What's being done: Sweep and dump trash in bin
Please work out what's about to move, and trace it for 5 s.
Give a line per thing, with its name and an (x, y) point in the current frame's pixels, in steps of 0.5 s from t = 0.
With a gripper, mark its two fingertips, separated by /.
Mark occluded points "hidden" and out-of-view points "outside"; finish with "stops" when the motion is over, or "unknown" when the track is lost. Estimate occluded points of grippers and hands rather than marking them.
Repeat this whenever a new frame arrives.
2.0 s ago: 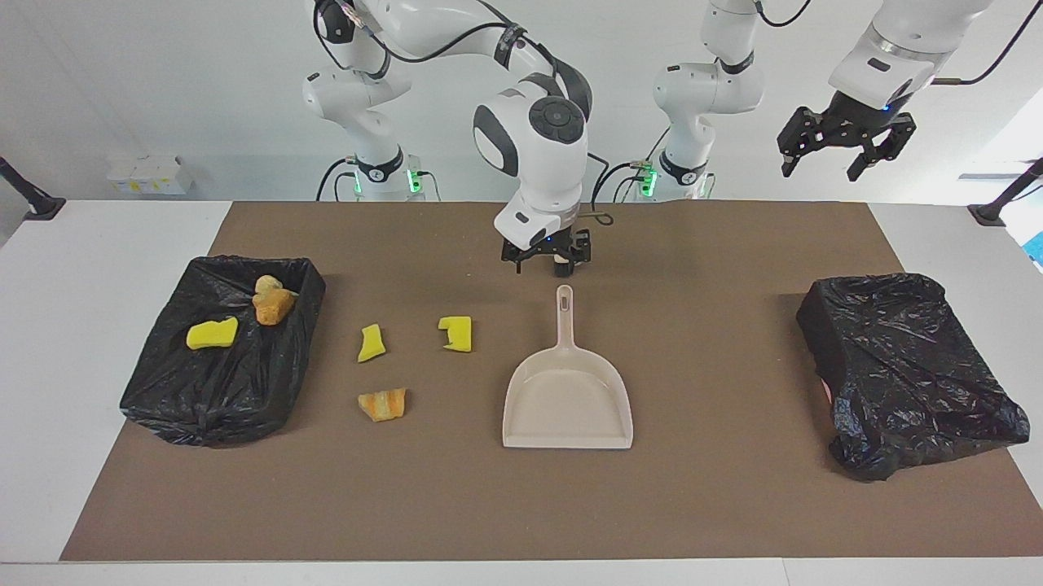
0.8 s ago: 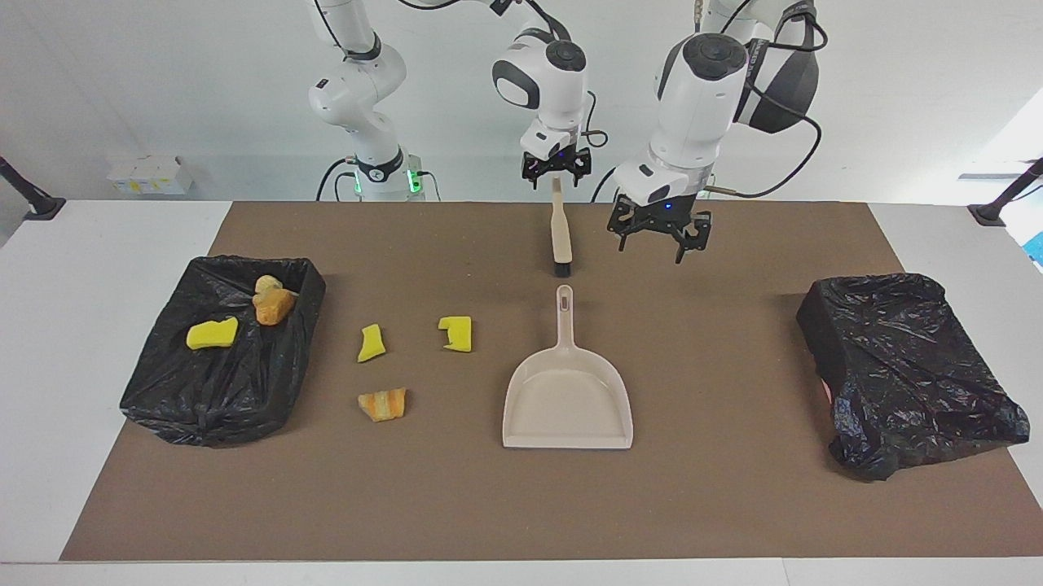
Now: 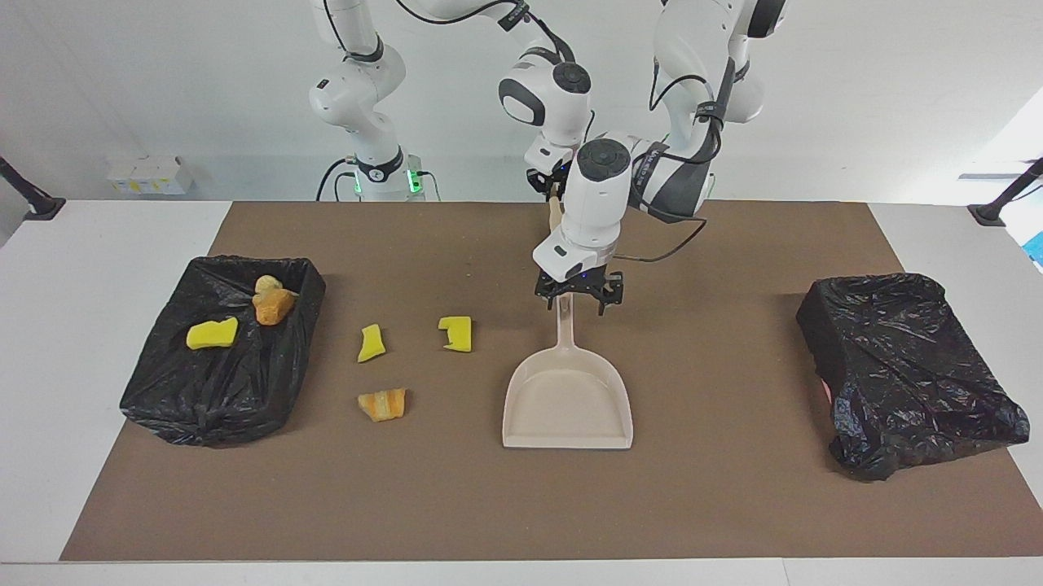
beige dustpan: (567, 387) (567, 387) (567, 387) (567, 387) (562, 373) (556, 349) (550, 327) (546, 313) (542, 312) stops
beige hand brush: (561, 231) (540, 229) (497, 227) (458, 246) (435, 261) (413, 276) (379, 308) (349, 352) (397, 350) (458, 334) (482, 301)
notched yellow sponge piece: (456, 332) (456, 332) (456, 332) (456, 332) (456, 332) (456, 332) (456, 332) (456, 332) (459, 331) (473, 324) (526, 288)
striped bread piece: (383, 404) (383, 404) (383, 404) (383, 404) (383, 404) (383, 404) (383, 404) (384, 404) (429, 387) (485, 360) (529, 318)
robot's left gripper: (552, 307)/(598, 312) (547, 331)/(592, 334) (549, 334)/(587, 335) (558, 336)/(573, 337) (568, 320)/(582, 323) (591, 300)/(603, 308) (596, 290)/(604, 300) (590, 276)/(596, 287) (581, 276)/(587, 287) stops
robot's right gripper: (549, 200)/(559, 199) (541, 197)/(551, 197) (493, 185)/(504, 185) (450, 205)/(462, 205) (423, 222)/(435, 223) (410, 228)/(422, 229) (359, 263)/(372, 263) (331, 308)/(344, 307) (351, 328)/(363, 327) (432, 297)/(443, 294) (460, 254)/(470, 248)

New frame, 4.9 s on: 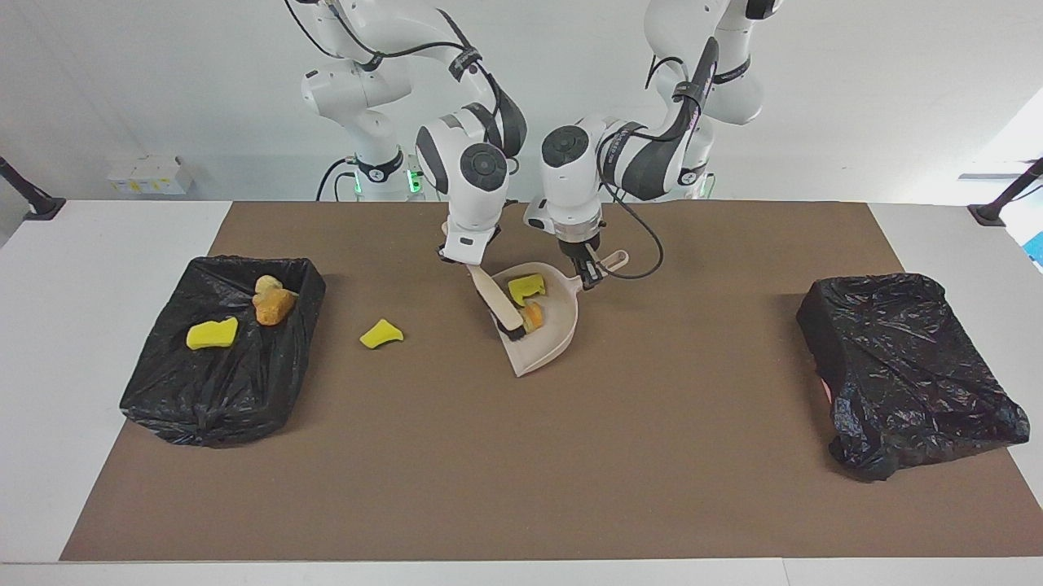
beige dustpan: (538, 311) (538, 311) (538, 311) (538, 311) (538, 311) (538, 311) (539, 312) (544, 316) (560, 320) (614, 313) (701, 296)
beige hand brush: (495, 301) (441, 301) (389, 301) (363, 290) (384, 299) (444, 291) (504, 268) (496, 261) (470, 257) (474, 246) (515, 235)
tapered yellow sponge piece: (381, 334) (381, 334) (381, 334) (383, 334) (394, 333) (460, 326) (537, 303) (564, 314) (583, 320) (638, 313) (728, 294)
notched yellow sponge piece: (526, 288) (526, 290) (526, 290) (526, 290) (526, 290) (531, 290) (547, 291) (531, 299) (540, 302) (591, 295) (672, 276)
striped bread piece: (528, 317) (533, 319) (533, 319) (533, 319) (533, 319) (536, 321) (550, 328) (555, 333) (571, 340) (629, 334) (719, 317)
robot's left gripper: (582, 278)/(588, 289) (581, 279)/(587, 289) (581, 279)/(587, 289) (581, 279)/(587, 290) (581, 280)/(587, 290) (581, 280)/(587, 291) (582, 281)/(588, 292) (591, 287)/(596, 298) (607, 293)/(612, 304) (667, 284)/(674, 296) (758, 263)/(766, 275)
robot's right gripper: (460, 262)/(470, 257) (420, 257)/(432, 253) (380, 256)/(393, 257) (369, 244)/(381, 247) (383, 258)/(394, 260) (435, 254)/(447, 254) (495, 226)/(505, 223) (477, 219)/(487, 214) (452, 213)/(463, 210) (460, 202)/(471, 201) (501, 195)/(512, 195)

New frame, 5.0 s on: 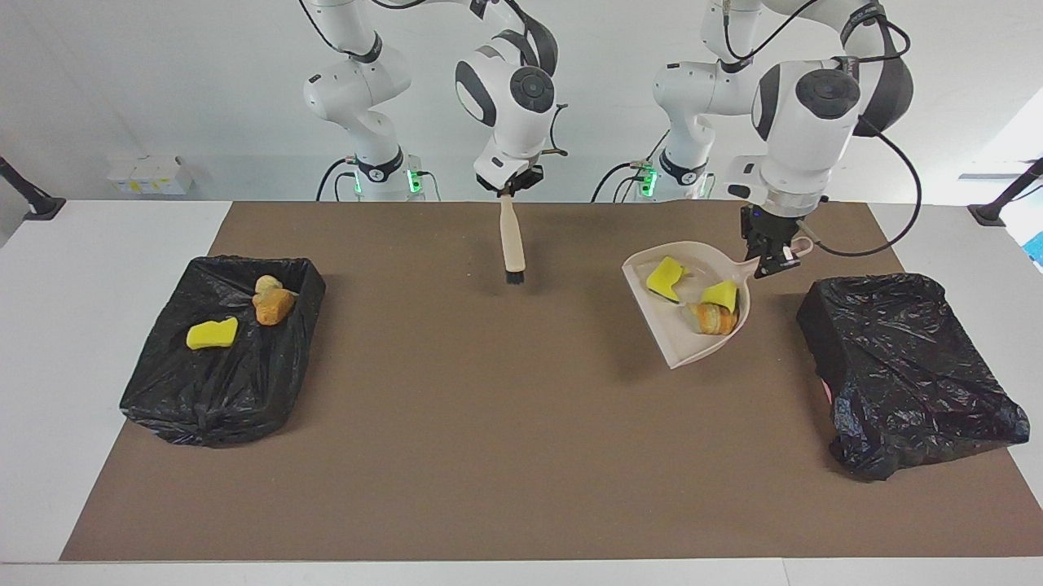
beige dustpan: (694, 296) (772, 289) (857, 286) (920, 292) (958, 301) (997, 299) (1016, 294) (996, 302) (981, 291) (890, 281) (744, 290)
beige hand brush: (512, 234) (543, 238) (559, 242) stops
tapered yellow sponge piece: (720, 295) (799, 288) (886, 285) (938, 295) (926, 316) (872, 350) stops
notched yellow sponge piece: (665, 277) (741, 269) (824, 266) (882, 274) (914, 283) (945, 281) (967, 278) (930, 297) (919, 325) (914, 337) (914, 337)
striped bread piece: (712, 317) (790, 311) (876, 307) (929, 317) (924, 339) (874, 379) stops
robot's left gripper: (750, 263)/(759, 276) (834, 257)/(843, 269) (925, 255)/(936, 267) (1005, 253)/(1014, 266) (1035, 257)/outside outside outside outside outside (944, 213)/(957, 226) (789, 238)/(801, 249)
robot's right gripper: (499, 195)/(510, 194) (532, 201)/(542, 201) (548, 208)/(558, 208) (554, 216)/(565, 216) (543, 220)/(578, 219) (510, 224)/(553, 221) (438, 246)/(488, 237) (303, 270)/(360, 261) (195, 233)/(254, 233) (205, 204)/(263, 206) (232, 206)/(291, 206)

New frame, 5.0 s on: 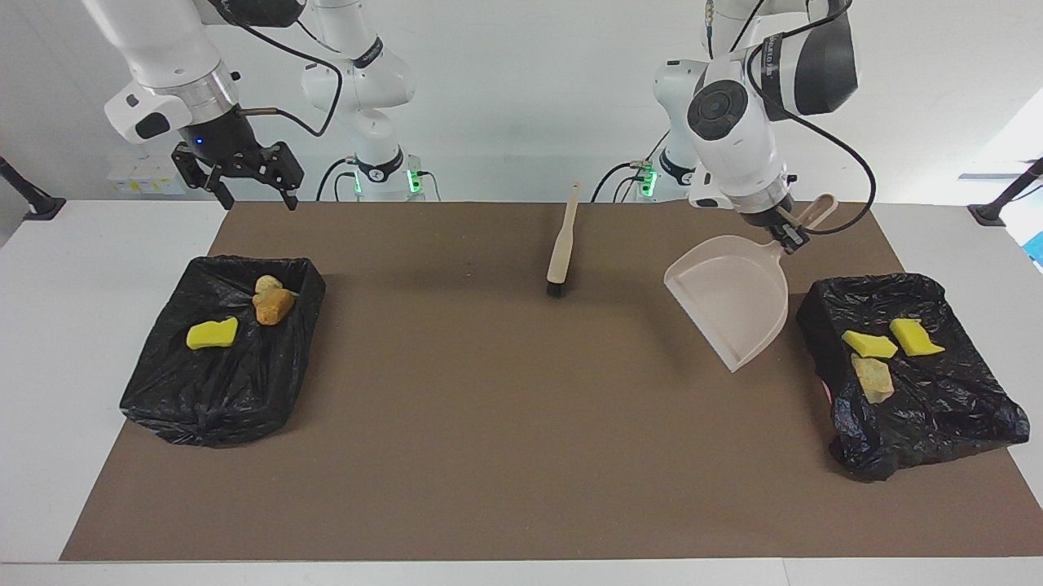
beige dustpan: (735, 291) (651, 321) (586, 358) (563, 370) (555, 376) stops
robot's left gripper: (782, 239)/(794, 249) (689, 257)/(703, 265) (595, 303)/(610, 307) (571, 313)/(587, 316) (548, 318)/(563, 319) (545, 327)/(560, 328) (538, 325)/(571, 327) (581, 307)/(627, 305) (662, 270)/(712, 270) (696, 233)/(750, 234) (758, 198)/(817, 201)

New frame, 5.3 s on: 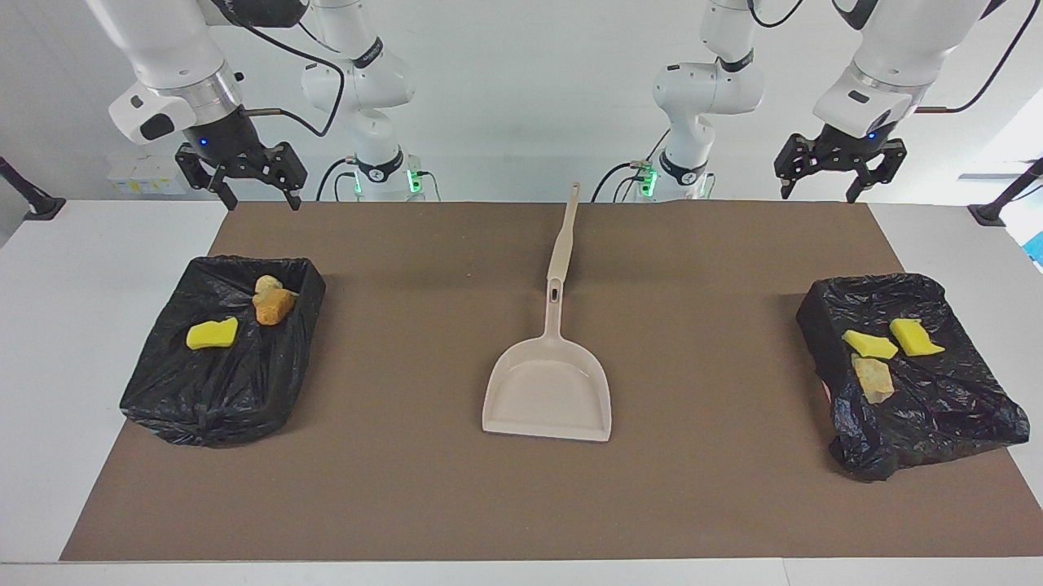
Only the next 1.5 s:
robot's left gripper: (788, 195)/(849, 198) (827, 199)/(889, 203) (822, 192)/(883, 198) (814, 189)/(874, 195)

